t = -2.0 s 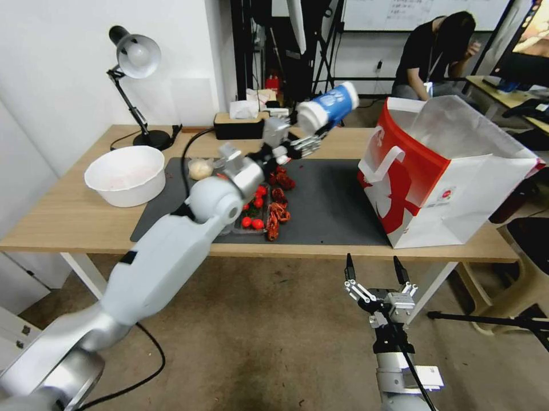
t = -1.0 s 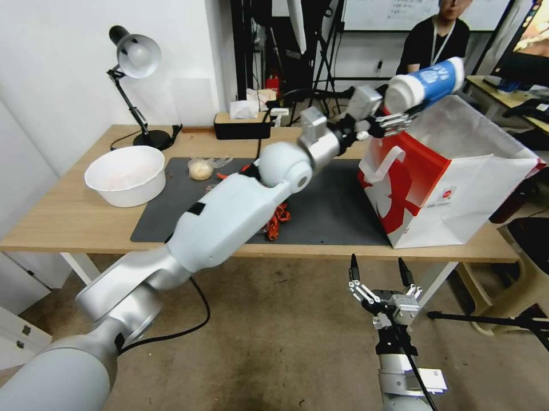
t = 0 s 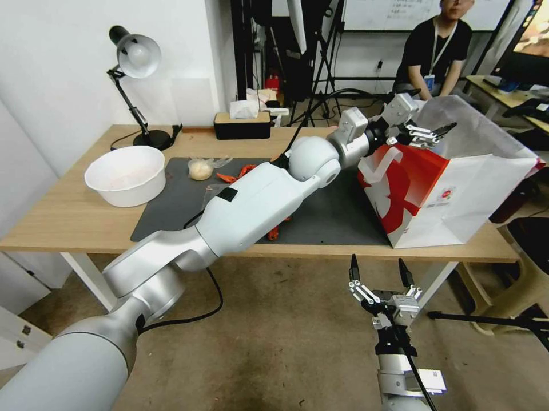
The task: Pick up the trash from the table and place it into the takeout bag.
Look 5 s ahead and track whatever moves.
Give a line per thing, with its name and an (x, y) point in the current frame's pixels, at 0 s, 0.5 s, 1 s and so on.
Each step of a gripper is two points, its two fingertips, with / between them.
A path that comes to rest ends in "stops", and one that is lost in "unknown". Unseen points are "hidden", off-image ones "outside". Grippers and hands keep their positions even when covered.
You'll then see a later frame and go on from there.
robot's left gripper: (422, 90)/(457, 123) (389, 80)/(427, 106) (283, 123)/(319, 140) (228, 167)/(264, 181) (182, 202)/(221, 212) (166, 207)/(206, 212) (186, 188)/(222, 192) (186, 164)/(219, 167) (187, 160)/(218, 162) (183, 169)/(213, 168) (190, 170)/(206, 168)
robot's right gripper: (401, 259)/(356, 254) (400, 258)/(355, 254) (401, 260)/(355, 256) (402, 259)/(355, 256) (399, 258)/(353, 256) (397, 260)/(352, 257) (397, 260)/(352, 257) (398, 261)/(352, 258) (396, 262)/(351, 260) (393, 262)/(349, 261) (390, 263)/(346, 261)

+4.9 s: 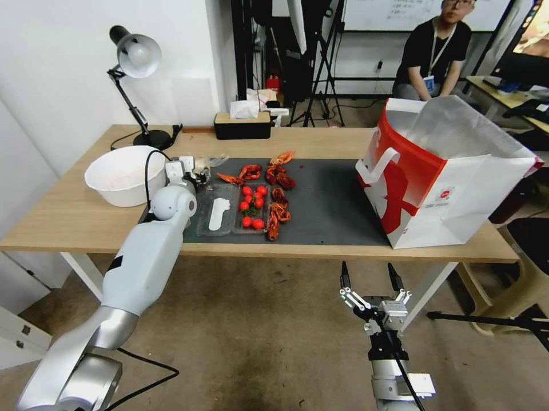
bun in clear plastic bag: (201, 166) (200, 165) (239, 114) (352, 96) (419, 86) hidden hidden hidden hidden hidden hidden
robot's left gripper: (187, 170)/(207, 168) (196, 169)/(199, 169) (235, 121)/(236, 121) (333, 100)/(334, 100) (425, 97)/(427, 97) (427, 105)/(443, 111) (403, 98)/(445, 115) (330, 100)/(373, 114) (268, 134)/(308, 144) (223, 174)/(263, 181) (179, 212)/(221, 216)

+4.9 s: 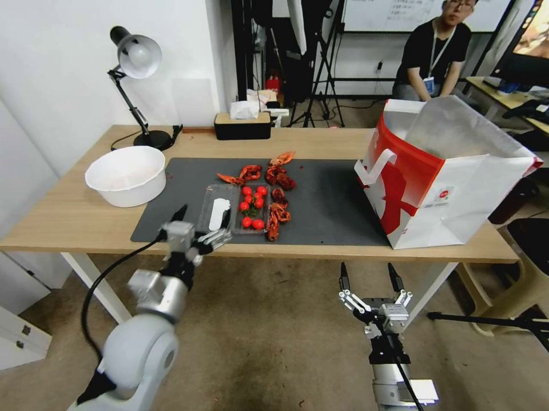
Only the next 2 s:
robot's left gripper: (189, 205)/(230, 209) (156, 226)/(199, 228) (153, 249)/(193, 252) stops
robot's right gripper: (390, 264)/(345, 263) (385, 261)/(341, 262) (383, 258)/(340, 260) (378, 259)/(336, 261) (378, 259)/(336, 261)

